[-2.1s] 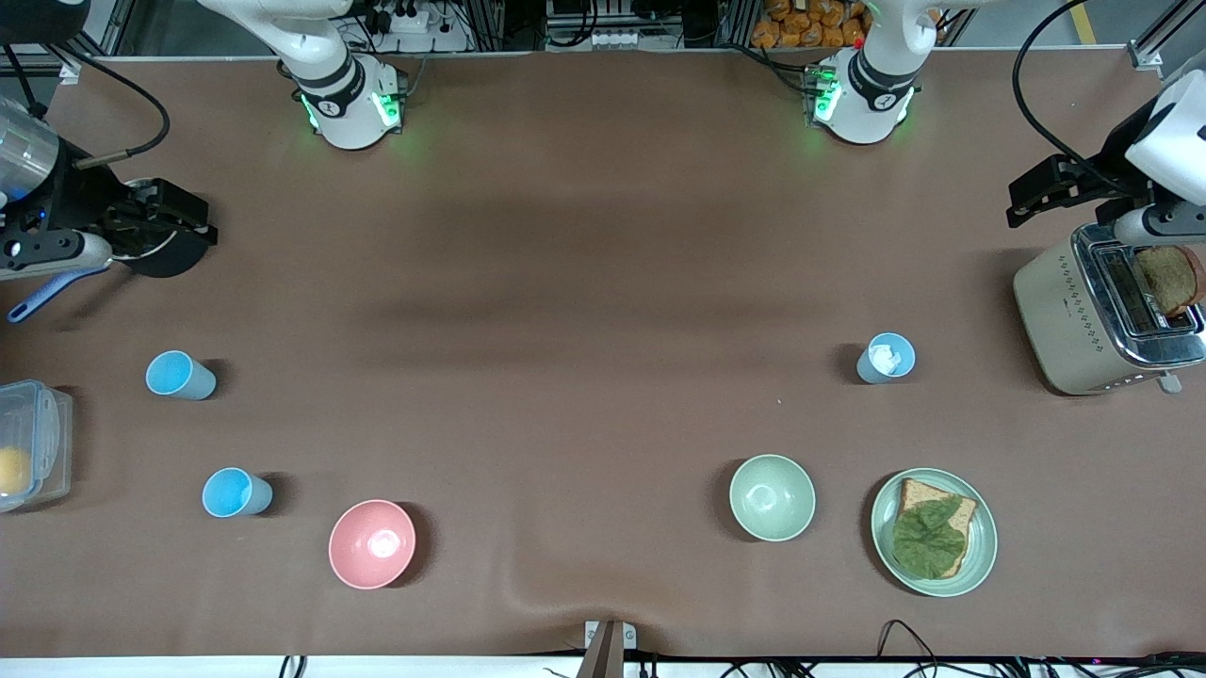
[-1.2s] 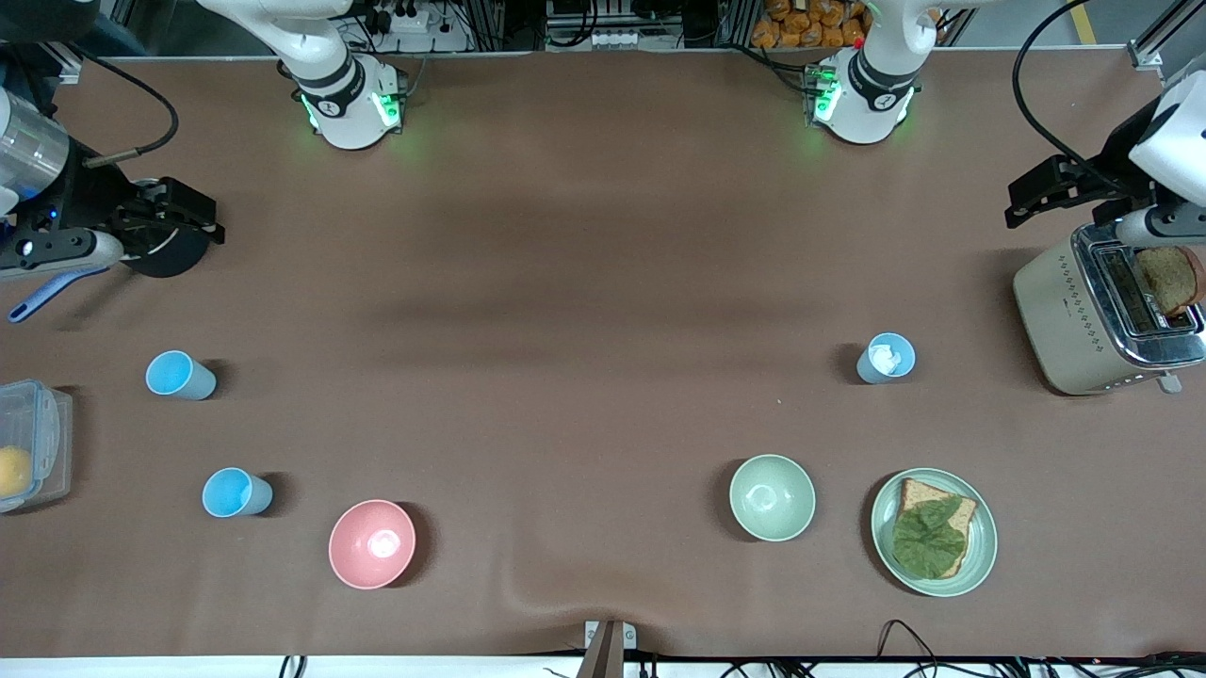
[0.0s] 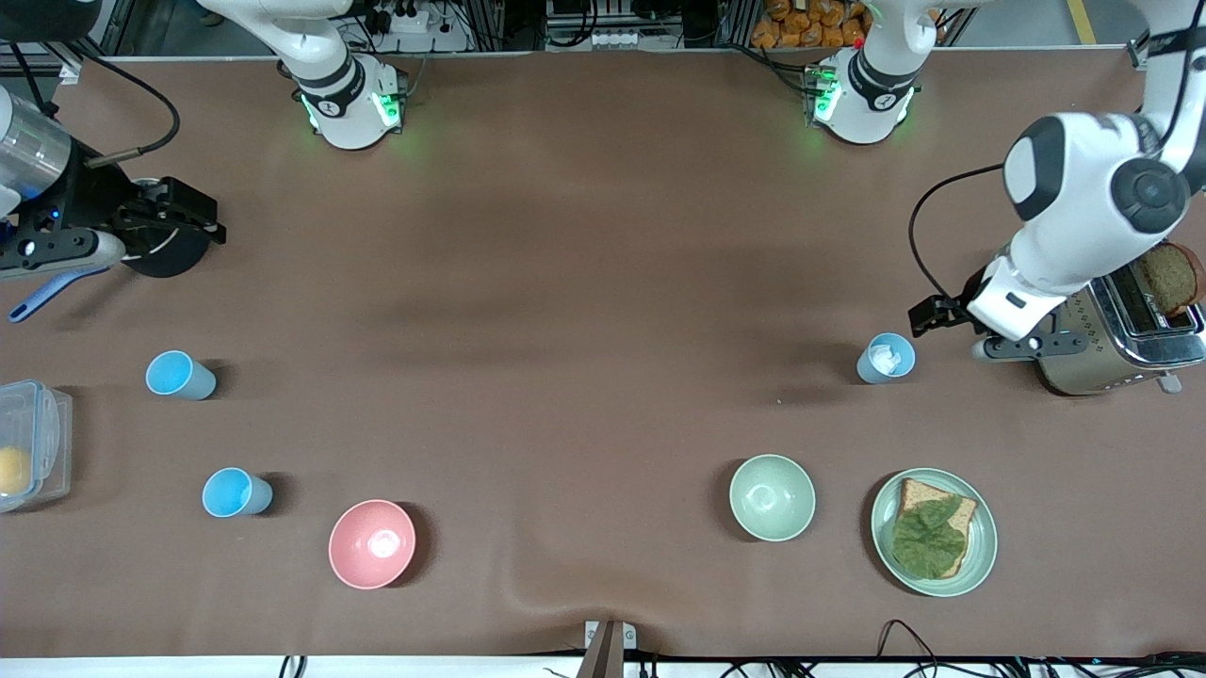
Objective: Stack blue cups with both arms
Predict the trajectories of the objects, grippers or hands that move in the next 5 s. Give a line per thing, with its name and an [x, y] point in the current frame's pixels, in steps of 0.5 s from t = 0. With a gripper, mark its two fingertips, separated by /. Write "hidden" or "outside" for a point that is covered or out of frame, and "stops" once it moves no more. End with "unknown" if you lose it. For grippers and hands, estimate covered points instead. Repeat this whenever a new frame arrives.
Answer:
blue cup with white inside: [886, 358] [886, 358] [886, 358] [878, 359] [809, 369] [684, 345] [570, 319] stops
blue cup: [181, 375] [181, 375] [181, 375] [181, 375] [181, 375] [181, 375] [180, 375] [192, 368] [283, 339] [401, 322] [565, 307]
robot's left gripper: [917, 333]/[974, 329] [904, 353]/[955, 347] [901, 359]/[936, 355] [901, 360]/[908, 360] [830, 371]/[832, 371] [673, 341]/[674, 341] [589, 313]/[591, 313] [567, 306]/[593, 302] [610, 301]/[670, 290] [870, 294]/[946, 291] [964, 281]/[1043, 277]
robot's right gripper: [152, 249]/[221, 237] [150, 242]/[217, 233] [164, 291]/[221, 280] [132, 360]/[184, 332] [161, 377]/[208, 351] [176, 375]/[216, 354] [196, 366]/[202, 362] [189, 352]/[192, 350] [286, 321]/[288, 318] [413, 296]/[416, 294] [540, 275]/[543, 274]

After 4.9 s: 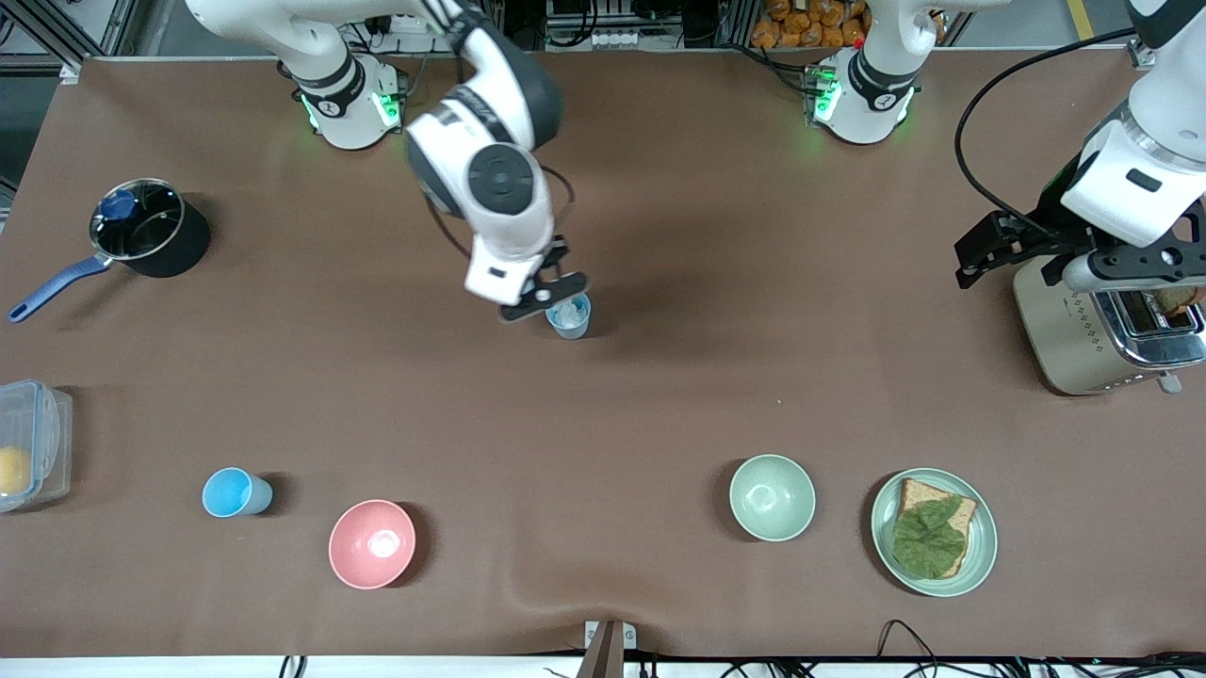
robot's left gripper: [964, 282]/[1042, 279] [964, 276]/[1041, 270] [960, 273]/[1038, 266] [961, 265]/[1040, 258] [964, 247]/[1044, 240] [963, 239]/[1043, 232] [967, 237]/[1046, 230] [983, 240]/[1062, 233] stops
robot's right gripper: [527, 276]/[530, 275] [579, 277]/[582, 276] [582, 290]/[585, 289] [567, 295]/[592, 287] [507, 299]/[564, 291] [378, 312]/[441, 297] [216, 325]/[281, 312] [90, 267]/[163, 254] [47, 225]/[124, 214] stops

